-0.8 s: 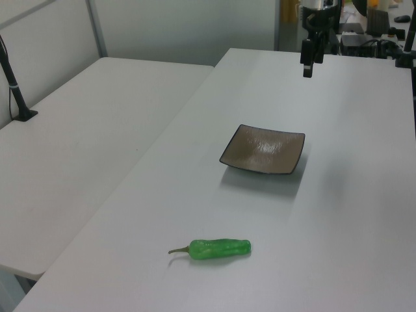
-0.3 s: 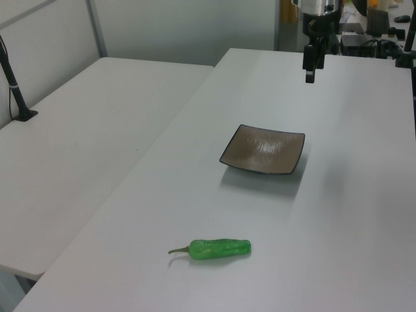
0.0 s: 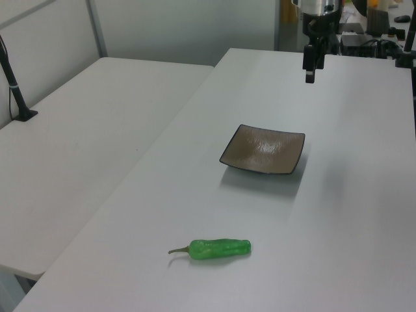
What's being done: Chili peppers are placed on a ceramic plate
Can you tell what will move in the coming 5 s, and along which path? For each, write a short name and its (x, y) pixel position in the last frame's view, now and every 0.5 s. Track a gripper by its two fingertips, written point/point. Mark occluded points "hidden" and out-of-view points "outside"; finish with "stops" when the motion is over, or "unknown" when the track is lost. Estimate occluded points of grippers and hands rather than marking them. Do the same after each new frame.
green chili pepper: (217, 249) (217, 249) (217, 249) (217, 249) (217, 249) (217, 249) (213, 242) (221, 213) (242, 162) (257, 130) (265, 133)
gripper: (320, 70)/(311, 83) (304, 73)/(295, 83) (272, 94)/(265, 103) (235, 136)/(232, 148) (209, 188)/(207, 204) (212, 235)/(213, 259) (206, 245)/(206, 254) (210, 213)/(210, 223) (237, 165)/(239, 173) (251, 125)/(254, 132) (260, 123)/(264, 130)

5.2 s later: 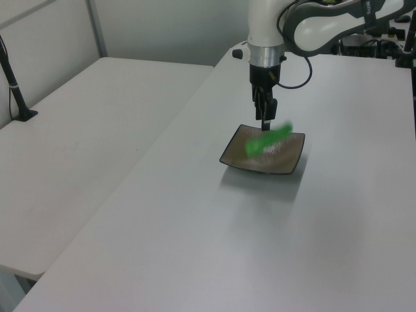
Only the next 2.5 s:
green chili pepper: (266, 140) (266, 147) (265, 151) stops
gripper: (261, 121)/(266, 130) (263, 113)/(269, 129) (291, 82)/(287, 97) (314, 58)/(305, 69) (328, 55)/(319, 65) (328, 59)/(320, 71)

